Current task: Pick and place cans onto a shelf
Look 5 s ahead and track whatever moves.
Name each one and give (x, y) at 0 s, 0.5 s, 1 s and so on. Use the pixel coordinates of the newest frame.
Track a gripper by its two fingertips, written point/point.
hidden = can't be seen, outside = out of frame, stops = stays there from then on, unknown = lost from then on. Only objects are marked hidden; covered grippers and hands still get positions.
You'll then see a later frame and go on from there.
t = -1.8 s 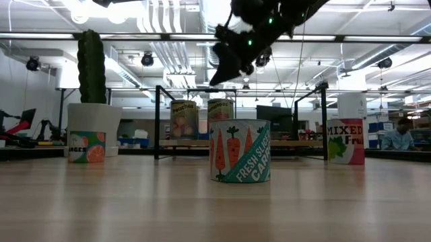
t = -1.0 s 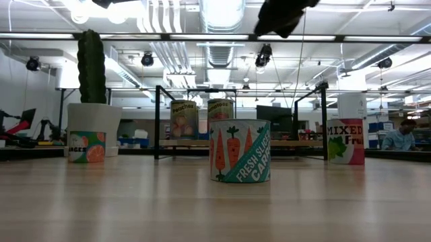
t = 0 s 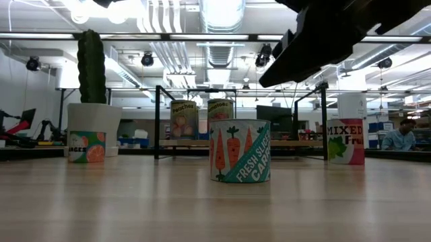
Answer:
sliced carrots can: (240, 151) (240, 151) (240, 151) (240, 151) (240, 143) (247, 108) (254, 106) (258, 120) (257, 124) (256, 128) (255, 128)
robot's right gripper: (284, 74)/(281, 76) (280, 56)/(263, 77) (268, 88)/(249, 99) (268, 125)/(249, 127) (267, 131)/(250, 133) (265, 96)/(254, 103) (259, 99)/(263, 100) (255, 114)/(260, 115) (254, 120)/(260, 120) (250, 107)/(257, 108) (261, 103)/(261, 104)

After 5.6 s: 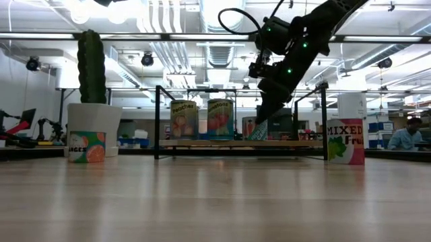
mixed fruit can: (345, 141) (345, 141) (345, 141) (345, 141) (345, 141) (345, 142) (345, 142) (334, 131) (308, 106) (288, 108) (291, 120)
robot's right gripper: (259, 122)/(259, 122) (268, 99)/(268, 99) (322, 88)/(322, 88) (342, 93)/(341, 94) (351, 107)/(346, 107) (346, 114)/(346, 112) (341, 124)/(343, 121) (342, 126)/(344, 125) (308, 91)/(311, 95) (285, 98)/(287, 96) (288, 111)/(290, 109)

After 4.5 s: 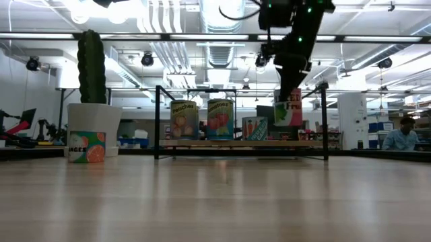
mixed fruit can: (288, 108) (291, 120) (290, 122) stops
robot's left gripper: outside outside outside outside outside outside outside outside outside (150, 21)/(150, 20) (149, 23)/(149, 22)
robot's right gripper: (285, 98)/(287, 96) (288, 111)/(290, 109) (288, 116)/(290, 113) (288, 116)/(290, 113) (288, 116)/(291, 113) (287, 116)/(290, 113) (286, 116)/(289, 113) (280, 97)/(284, 96) (280, 43)/(280, 47) (313, 17)/(302, 34) outside/(418, 50)

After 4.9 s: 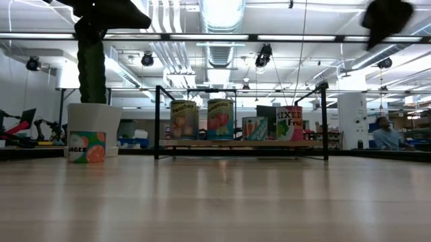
robot's left gripper: (148, 24)/(149, 23) (149, 22)/(149, 21) (149, 23)/(149, 22) (149, 22)/(149, 21) (149, 22)/(149, 21) (149, 22)/(149, 21) (149, 21)/(149, 20) (149, 21)/(149, 20) (149, 21)/(149, 20) (150, 20)/(150, 19) outside
robot's right gripper: (400, 3)/(376, 42) outside outside outside outside outside outside outside outside outside outside/(357, 25)

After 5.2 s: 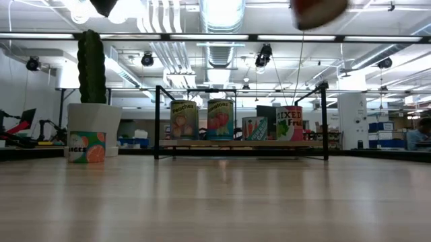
red and yellow can: (319, 5) (253, 23) (238, 37) (238, 68) (250, 96) (254, 107) (251, 116) (250, 119) (251, 121) stops
robot's right gripper: outside (246, 17)/(251, 29) (231, 34)/(239, 42) (230, 67)/(238, 70) (241, 94)/(251, 97) (248, 105)/(258, 108) (243, 115)/(254, 118) (242, 118)/(253, 122) (246, 110)/(258, 115) (260, 82)/(269, 87) (259, 83)/(261, 83)

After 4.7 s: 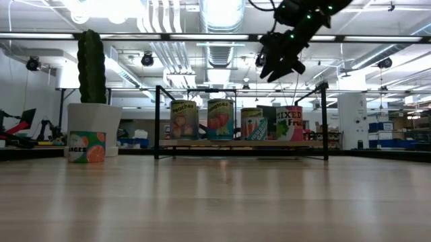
red and yellow can: (252, 124) (252, 124) (252, 124) (252, 124) (249, 124) (245, 124) (243, 124) (241, 124) (238, 124) (234, 124) (229, 124)
robot's right gripper: (261, 78)/(266, 81) (262, 95)/(262, 95) (252, 107)/(252, 107) (250, 108)/(250, 108) (247, 111)/(247, 111) (239, 108)/(239, 108) (251, 96)/(251, 96) (258, 113)/(258, 113) (254, 114)/(254, 114) (245, 112)/(245, 112) (244, 112)/(245, 112)

